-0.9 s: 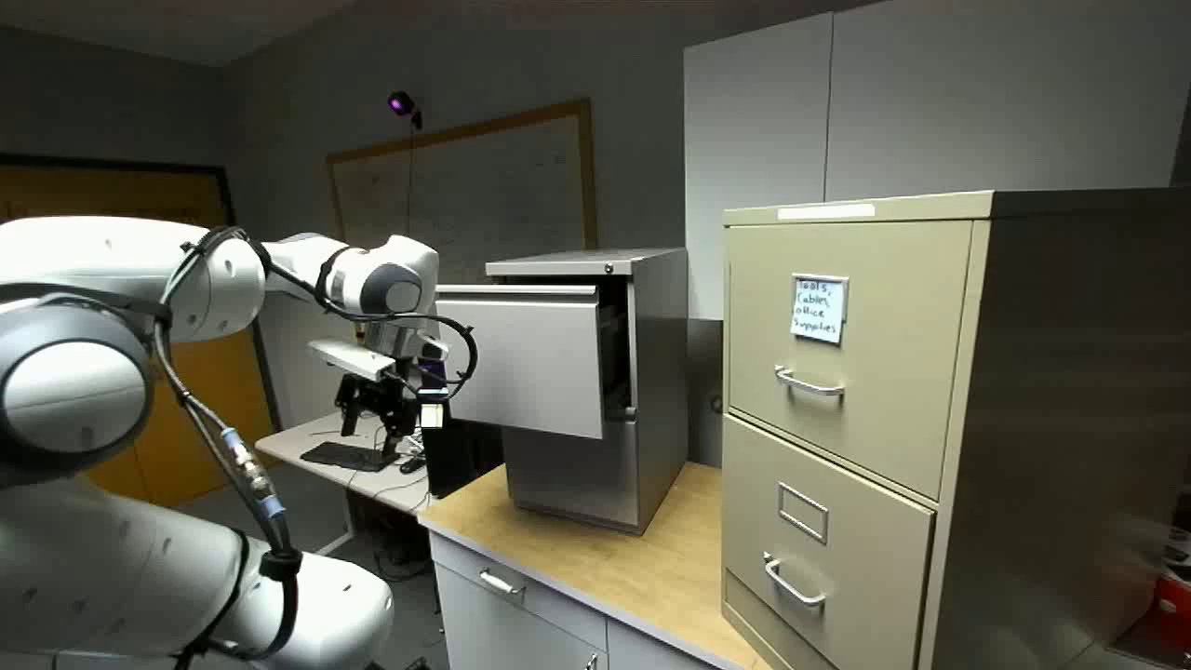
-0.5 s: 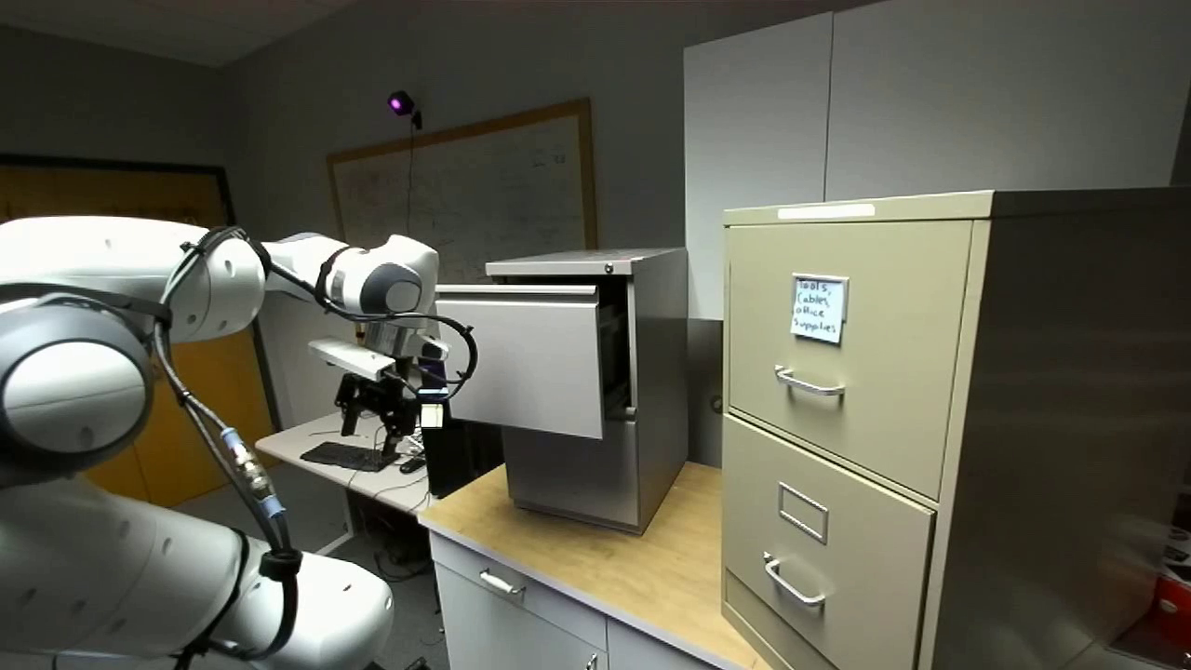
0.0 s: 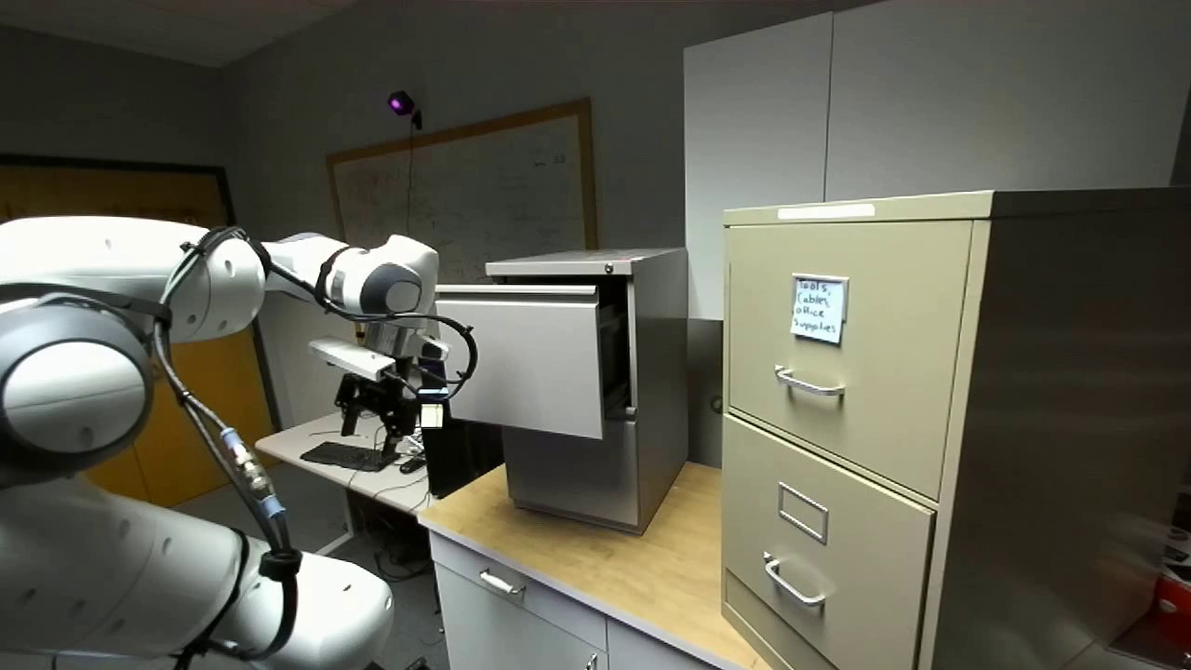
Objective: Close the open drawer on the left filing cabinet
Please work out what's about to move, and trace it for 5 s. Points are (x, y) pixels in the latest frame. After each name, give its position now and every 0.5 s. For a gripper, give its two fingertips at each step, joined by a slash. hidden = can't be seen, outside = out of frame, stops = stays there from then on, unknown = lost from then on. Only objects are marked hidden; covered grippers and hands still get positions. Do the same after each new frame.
gray metal drawer: (530, 357) (530, 357) (530, 357) (530, 357) (530, 357) (530, 357) (530, 357) (534, 356) (541, 353) (551, 348) (558, 344)
gripper: (388, 453)/(352, 434) (393, 461)/(358, 443) (436, 426)/(403, 419) (470, 374)/(456, 375) (465, 332)/(465, 332) (437, 306)/(437, 306) (440, 294)/(440, 295) (448, 292)/(448, 292) (463, 291)/(463, 291) (481, 290)/(481, 290) (507, 309)/(507, 309)

